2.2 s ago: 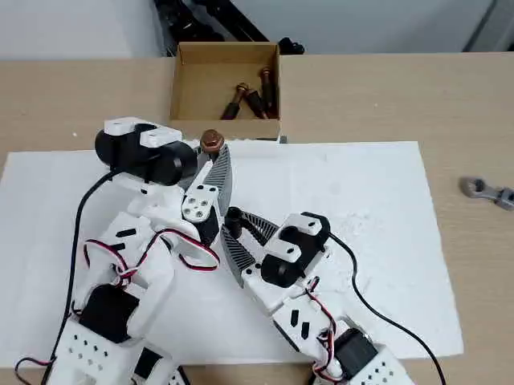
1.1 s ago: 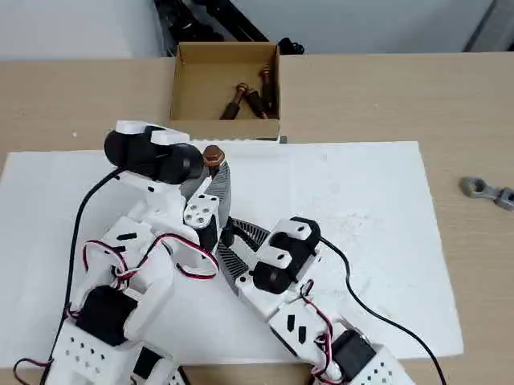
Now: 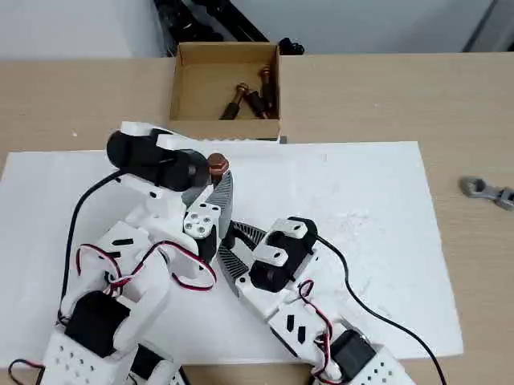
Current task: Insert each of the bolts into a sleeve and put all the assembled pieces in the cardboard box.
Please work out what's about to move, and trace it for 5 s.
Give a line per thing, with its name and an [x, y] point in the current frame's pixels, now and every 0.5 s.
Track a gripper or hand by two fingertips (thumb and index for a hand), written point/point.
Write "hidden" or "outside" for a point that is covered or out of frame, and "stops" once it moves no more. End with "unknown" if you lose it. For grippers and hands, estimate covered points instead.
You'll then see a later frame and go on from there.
copper bolt: [220, 184] [221, 191] [222, 194] [223, 198] [225, 210] hidden hidden hidden hidden hidden hidden
bolt with black sleeve: [234, 103] [234, 103] [234, 103] [234, 103] [234, 103] [234, 103] hidden hidden hidden [228, 104] [202, 106]
left gripper: [211, 172]/[230, 170] [212, 180]/[231, 179] [213, 184]/[232, 182] [215, 188]/[233, 187] [214, 187]/[257, 193] [197, 188]/[245, 197] [156, 199]/[196, 207] [115, 211]/[146, 217] [90, 218]/[116, 222] stops
right gripper: [218, 238]/[233, 221] [219, 238]/[233, 222] [219, 238]/[234, 221] [219, 238]/[234, 222] [219, 238]/[234, 222] [218, 241]/[234, 225] [220, 186]/[238, 174] [223, 132]/[241, 124] [226, 88]/[244, 83] [239, 86]/[260, 83] [244, 90]/[278, 86]

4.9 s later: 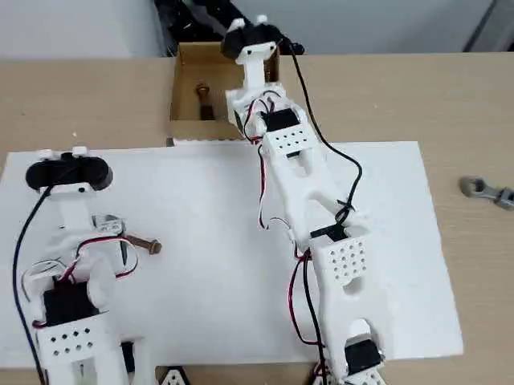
copper bolt: [135, 241] [135, 241] [135, 241] [135, 241] [135, 241] [135, 241] [135, 242] [134, 246] [133, 253] hidden [122, 186]
bolt with black sleeve: [206, 105] [189, 108] stops
left gripper: [90, 217]/[115, 220] [99, 218]/[121, 231] [111, 218]/[120, 240] [128, 218]/[131, 243] [133, 221]/[136, 246] [135, 223]/[136, 248] [137, 233]/[138, 259] [140, 239]/[141, 260] [140, 240]/[141, 255] [135, 205]/[138, 218] [122, 180]/[133, 186]
right gripper: [237, 91]/[271, 87] [274, 87]/[303, 83] [341, 126]/[366, 122] [376, 204]/[397, 201] [404, 236]/[421, 241] [407, 246]/[423, 252] [406, 248]/[422, 253] [405, 248]/[421, 253] [404, 248]/[420, 253] [399, 246]/[415, 250] [380, 235]/[398, 237]

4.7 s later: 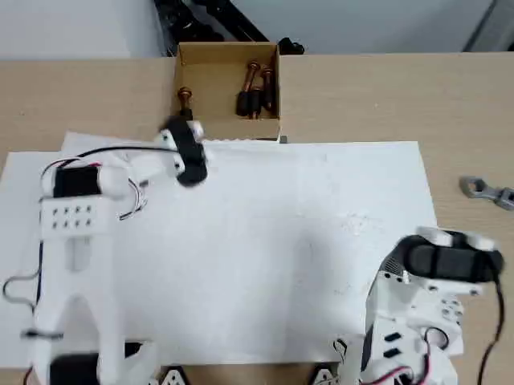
copper bolt: hidden [122, 186] hidden hidden hidden [91, 194] [93, 172] [102, 172] [110, 176] [116, 188] [118, 191]
left gripper: [133, 191]/[137, 204] [115, 173]/[130, 174] [106, 195]/[123, 195] [94, 201]/[111, 201] [90, 193]/[108, 192] [81, 178]/[100, 175] [76, 159]/[94, 154] [85, 158]/[104, 154] [95, 161]/[113, 158] [100, 174]/[119, 171] [102, 176]/[121, 174]
right gripper: [397, 245]/[414, 249] [369, 229]/[388, 229] [352, 232]/[371, 233] stops
human hand: outside outside outside outside outside [428, 382]/[445, 354] [414, 379]/[422, 361] [318, 321]/[315, 297] [249, 273]/[249, 242] [275, 265]/[307, 233] outside

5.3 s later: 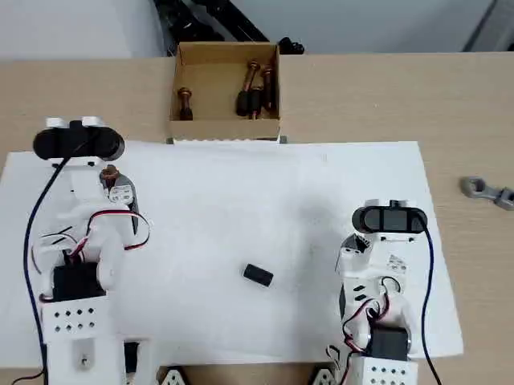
copper bolt: [118, 191] [108, 179] [108, 189] stops
left gripper: [102, 176]/[121, 174] [88, 166]/[109, 161] [89, 177]/[110, 173] stops
right gripper: [353, 234]/[372, 236] [353, 234]/[372, 236] [338, 237]/[357, 233] [321, 220]/[341, 213] [295, 217]/[317, 203] [275, 249]/[295, 225] [260, 272]/[278, 245] [248, 288]/[267, 259] [246, 297]/[265, 264] [249, 302]/[267, 266] [257, 290]/[268, 268]

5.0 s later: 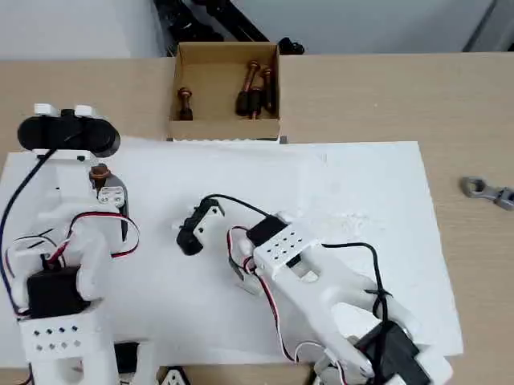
copper bolt: [108, 189] [108, 189] [112, 183] [137, 161] [150, 142] [164, 145] [191, 157] [199, 158] [199, 159] [201, 160] [204, 161]
black sleeve: hidden hidden hidden [239, 178] [229, 171] [226, 170] [222, 172] [217, 179] stops
left gripper: [92, 177]/[112, 174] [92, 177]/[112, 174] [94, 170]/[115, 167] [122, 145]/[142, 144] [131, 124]/[153, 122] [142, 129]/[166, 125] [168, 140]/[194, 136] [177, 140]/[203, 137] [177, 139]/[204, 138] [180, 140]/[206, 139] [184, 141]/[209, 140]
right gripper: [257, 290]/[268, 268] [259, 294]/[271, 273] [268, 216]/[284, 205] [240, 183]/[258, 173] [218, 175]/[238, 164] [214, 173]/[235, 162] [212, 177]/[231, 165] [207, 184]/[225, 172] stops

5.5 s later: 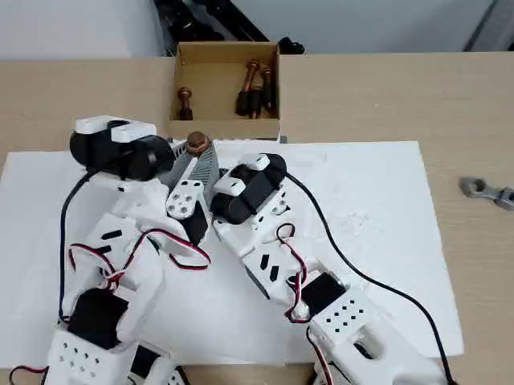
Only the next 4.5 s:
copper bolt: [206, 162] [206, 160] [206, 159] [207, 159] [208, 157] [206, 154] [204, 151] [207, 152] [209, 154] [211, 157]

